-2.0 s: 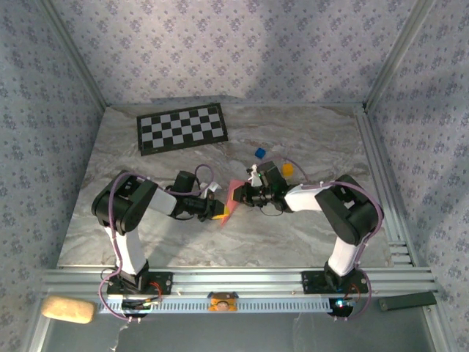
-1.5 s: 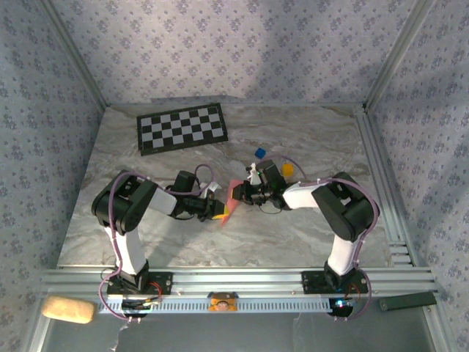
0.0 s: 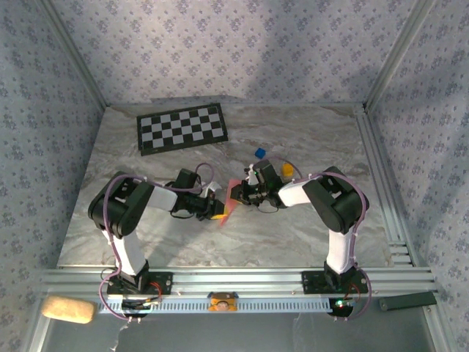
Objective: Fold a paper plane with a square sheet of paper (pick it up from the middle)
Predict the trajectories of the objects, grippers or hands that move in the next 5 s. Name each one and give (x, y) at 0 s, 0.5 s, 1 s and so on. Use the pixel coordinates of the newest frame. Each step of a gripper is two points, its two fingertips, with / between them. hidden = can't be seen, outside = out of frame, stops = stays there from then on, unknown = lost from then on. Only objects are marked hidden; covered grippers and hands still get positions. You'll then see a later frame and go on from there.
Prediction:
robot's left gripper: (226, 215)/(227, 214) (224, 218)/(224, 218) (221, 221)/(222, 221) (221, 222)/(221, 222) (219, 223)/(219, 223) (218, 223)/(220, 223) (218, 224)/(219, 224) (215, 225)/(217, 224) (223, 207)/(223, 207) (233, 212)/(233, 212) (231, 213)/(231, 213)

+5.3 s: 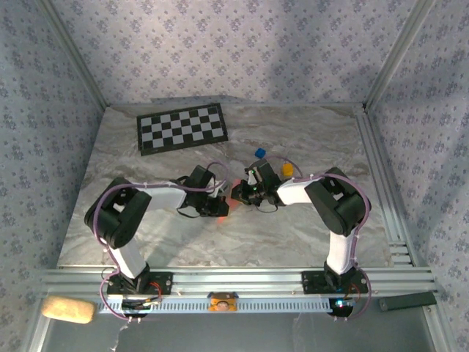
robot's left gripper: (228, 215)/(228, 215) (219, 222)/(219, 222) (213, 224)/(213, 224) (229, 205)/(229, 205) (229, 208)/(229, 208) stops
robot's right gripper: (232, 197)/(234, 198) (232, 197)/(234, 198) (232, 197)/(234, 197) (232, 196)/(234, 197) (233, 194)/(235, 196) (235, 188)/(237, 189) (239, 192)/(241, 193) (249, 184)/(251, 185) (257, 176)/(260, 177) (238, 183)/(241, 184) (241, 187)/(244, 188)

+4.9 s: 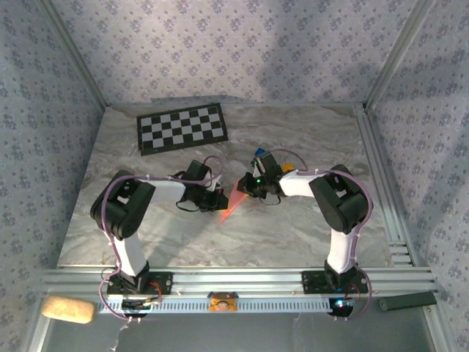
robot's left gripper: (228, 209)/(228, 209) (228, 209)/(228, 209) (227, 210)/(227, 210) (225, 205)/(225, 205) (242, 203)/(242, 203) (238, 209)/(238, 209) (223, 222)/(225, 222) (210, 227)/(210, 227) (212, 207)/(215, 206) (216, 212)/(219, 211) (219, 210)/(223, 209)
robot's right gripper: (239, 189)/(241, 190) (253, 180)/(255, 182) (242, 186)/(244, 187) (244, 190)/(245, 190) (244, 190)/(244, 190) (243, 190)/(243, 190) (243, 190)/(243, 190) (242, 190)/(242, 190) (234, 184)/(235, 185) (243, 188)/(246, 189) (243, 196)/(247, 197)

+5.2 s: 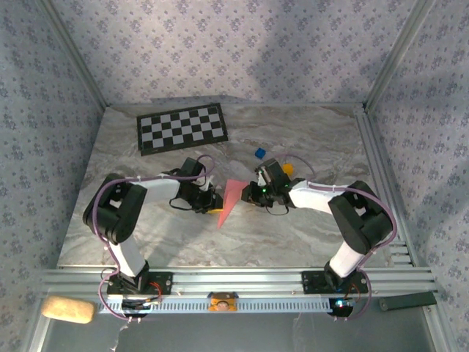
robot's left gripper: (220, 210)/(223, 209) (221, 211)/(224, 209) (223, 210)/(225, 209) (229, 209)/(229, 209) (225, 205)/(225, 205) (224, 204)/(224, 204) (226, 205)/(226, 205) (227, 206)/(231, 206) (229, 206)/(232, 206) (231, 207)/(233, 207) (226, 203)/(226, 203)
robot's right gripper: (242, 198)/(246, 199) (242, 198)/(245, 199) (241, 200)/(245, 201) (241, 201)/(244, 202) (236, 194)/(245, 197) (231, 196)/(238, 198) (236, 195)/(238, 196) (239, 198)/(239, 198) (238, 198)/(239, 198) (238, 198)/(239, 199) (242, 191)/(249, 195)

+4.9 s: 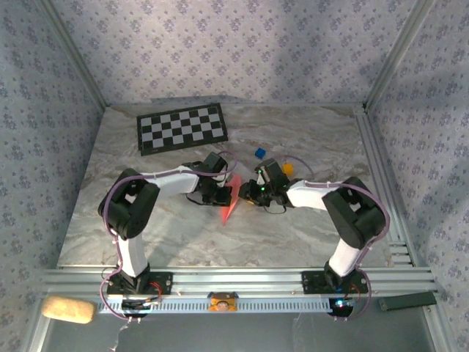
pink folded paper plane: (231, 195) (229, 194) (227, 193) (225, 192) (223, 191) (221, 191) stops
robot's left gripper: (228, 205)/(228, 205) (218, 201)/(218, 201) (218, 202)/(220, 202) (217, 202)/(221, 202) (217, 202)/(226, 201) (216, 201)/(224, 200) (214, 195)/(224, 194) (206, 198)/(217, 196) (210, 200)/(221, 197) (212, 200)/(220, 197) (216, 200)/(220, 199)
robot's right gripper: (239, 195)/(245, 198) (257, 192)/(264, 196) (258, 194)/(265, 199) (257, 197)/(265, 201) (257, 197)/(265, 201) (258, 195)/(265, 199) (264, 193)/(274, 198) (275, 190)/(285, 195) (271, 193)/(281, 199) (269, 195)/(279, 200) (263, 196)/(273, 200)

